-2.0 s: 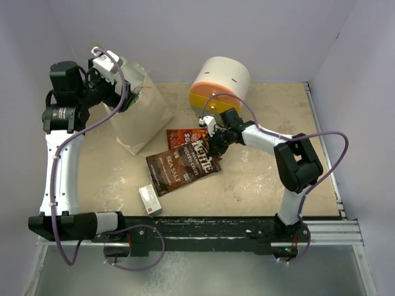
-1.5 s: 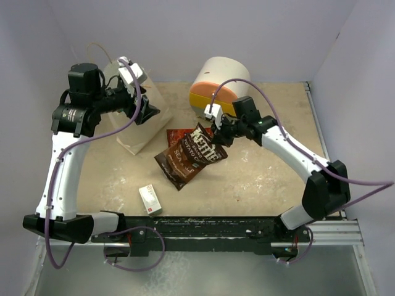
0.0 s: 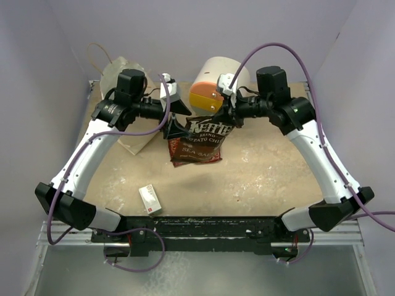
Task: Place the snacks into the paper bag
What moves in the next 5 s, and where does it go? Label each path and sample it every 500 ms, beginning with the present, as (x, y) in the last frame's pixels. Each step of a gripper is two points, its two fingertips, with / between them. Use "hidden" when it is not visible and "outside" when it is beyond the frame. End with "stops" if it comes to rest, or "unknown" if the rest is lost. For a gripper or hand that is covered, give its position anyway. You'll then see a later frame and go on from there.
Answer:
brown Kettle chips bag: (201, 139) (200, 138) (194, 133) (173, 81) (149, 36) (119, 33) (119, 54) (116, 50) (121, 55) (122, 70) (122, 89)
robot's left gripper: (192, 114)/(193, 134) (202, 122)/(202, 131) (197, 120)/(197, 120) (166, 64)/(166, 64) (132, 4)/(132, 4) (105, 6)/(105, 6) (111, 35)/(111, 35) (103, 24)/(103, 24) (112, 28)/(112, 28) (117, 46)/(117, 46) (116, 72)/(116, 72)
robot's right gripper: (212, 118)/(212, 118) (210, 116)/(210, 116) (213, 119)/(216, 106) (245, 107)/(256, 88) (246, 108)/(258, 90) (246, 111)/(257, 93) (246, 113)/(258, 94) (246, 114)/(258, 96) stops

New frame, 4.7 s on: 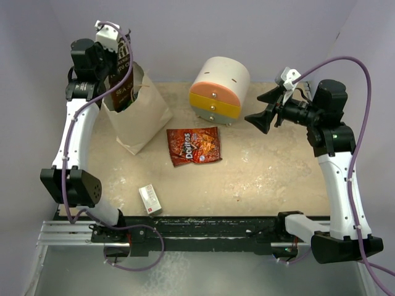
brown Kettle chips bag: (122, 75) (123, 95) (126, 104) (125, 103) (123, 101) (121, 100) (128, 102) (144, 106) (149, 109) (138, 104) (133, 100)
paper bag: (138, 110) (138, 110) (138, 110) (137, 110) (136, 110) (135, 109) (137, 110) (143, 113) (145, 115) (142, 112) (140, 111)
robot's left gripper: (114, 55)/(114, 55) (121, 80)/(121, 80) (133, 98)/(134, 98) (125, 84)/(138, 92) (116, 67)/(129, 74) (121, 74)/(123, 75) (141, 105)/(141, 105) (165, 114)/(166, 114) (171, 115)/(172, 115) (159, 103)/(160, 104) (142, 92)/(148, 95)
robot's right gripper: (246, 116)/(257, 97) (245, 117)/(257, 98) (245, 118)/(256, 100) (245, 118)/(256, 99) (245, 118)/(257, 100) (245, 118)/(257, 100) (245, 119)/(257, 101) (246, 119)/(257, 100) (246, 119)/(258, 100) (239, 117)/(250, 103) (221, 128)/(231, 116)

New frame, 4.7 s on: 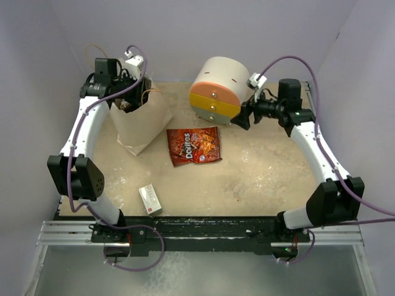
red Doritos bag: (194, 146) (194, 146) (194, 146) (195, 144) (199, 128) (203, 97) (206, 80) (208, 79) (196, 74) (167, 57) (135, 42)
robot's left gripper: (148, 98)/(151, 99) (133, 85)/(144, 90) (106, 63)/(131, 73) (110, 68)/(133, 80) (139, 81)/(155, 97) (158, 81)/(171, 96) (174, 72)/(184, 82) (189, 76)/(194, 81) (193, 82)/(193, 82) (181, 61)/(181, 61) (133, 19)/(133, 19)
robot's right gripper: (230, 120)/(241, 107) (218, 136)/(229, 125) (211, 157)/(222, 144) (213, 153)/(214, 151) (217, 139)/(217, 138) (221, 111)/(222, 111) (223, 98)/(223, 98) (221, 100)/(221, 100) (219, 111)/(221, 107) (230, 122)/(237, 108) (233, 122)/(241, 107)

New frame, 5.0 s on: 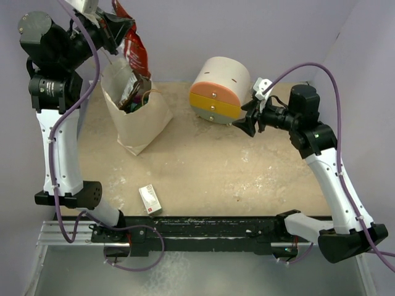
red Doritos bag: (131, 41) (128, 60) (119, 68) (121, 79) (124, 90) (127, 98) (127, 95) (126, 95) (125, 95) (124, 93) (130, 97)
robot's left gripper: (131, 18)/(131, 18) (122, 33)/(122, 33) (115, 42)/(115, 42) (117, 55)/(117, 55) (123, 73)/(123, 73) (136, 92)/(137, 93) (141, 99)/(146, 106) (130, 75)/(143, 92) (112, 56)/(125, 64) (117, 69)/(123, 72) (137, 95)/(140, 97)

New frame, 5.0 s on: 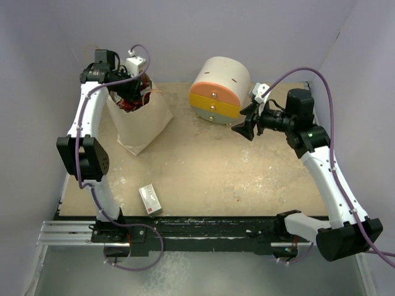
red Doritos bag: (130, 97) (132, 98) (128, 97) (124, 93) (123, 93) (123, 96) (128, 100) (127, 101) (125, 100) (126, 99) (127, 97)
robot's left gripper: (138, 96)/(141, 98) (140, 103)/(145, 107) (130, 86)/(140, 94) (115, 63)/(129, 70) (107, 55)/(124, 59) (124, 77)/(128, 78) (140, 94)/(143, 95) (141, 98)/(150, 103) (125, 76)/(141, 87) (117, 73)/(129, 80) (129, 91)/(133, 92)

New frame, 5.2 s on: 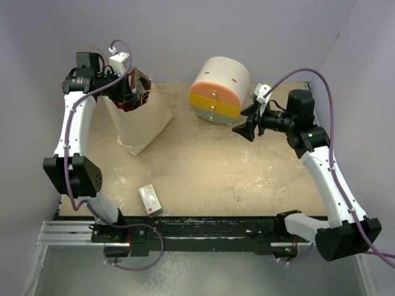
red Doritos bag: (128, 96) (136, 95) (141, 97) (139, 98) (132, 99) (124, 99) (122, 100) (126, 102) (127, 103) (125, 100) (123, 96)
robot's left gripper: (135, 97)/(135, 97) (145, 105)/(145, 105) (147, 118)/(148, 118) (141, 114)/(149, 118) (131, 97)/(143, 104) (116, 68)/(133, 76) (111, 71)/(118, 74) (129, 97)/(129, 97) (134, 107)/(140, 109) (110, 73)/(130, 84) (96, 91)/(122, 99)
robot's right gripper: (232, 128)/(240, 113) (232, 128)/(240, 112) (233, 128)/(241, 113) (233, 128)/(241, 113) (233, 128)/(241, 113) (233, 128)/(241, 113) (232, 129)/(240, 113) (233, 129)/(241, 113) (233, 129)/(241, 113) (234, 128)/(244, 112) (255, 115)/(279, 106)

